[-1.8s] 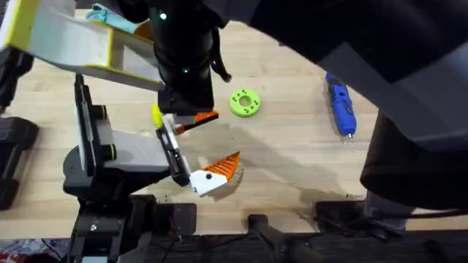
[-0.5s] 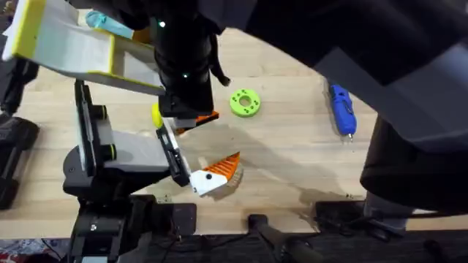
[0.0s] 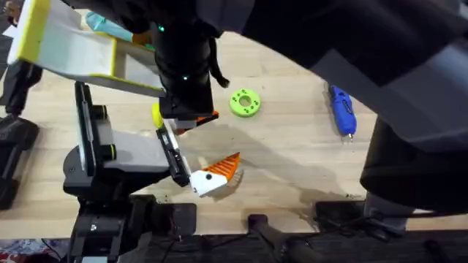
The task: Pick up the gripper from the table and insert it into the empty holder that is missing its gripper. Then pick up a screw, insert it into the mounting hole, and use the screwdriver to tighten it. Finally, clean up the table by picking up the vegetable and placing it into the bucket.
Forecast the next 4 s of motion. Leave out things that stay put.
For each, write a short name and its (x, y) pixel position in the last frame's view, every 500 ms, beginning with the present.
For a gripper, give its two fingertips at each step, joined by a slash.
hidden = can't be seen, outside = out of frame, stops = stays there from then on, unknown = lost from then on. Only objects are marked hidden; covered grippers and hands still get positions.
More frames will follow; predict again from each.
robot's right gripper: (188, 117)/(188, 117) (186, 119)/(186, 119) (186, 119)/(186, 119) (186, 119)/(186, 119) (186, 141)/(184, 98) (184, 140)/(183, 97) (206, 128)/(195, 81) (212, 108)/(210, 63) (228, 116)/(232, 72)

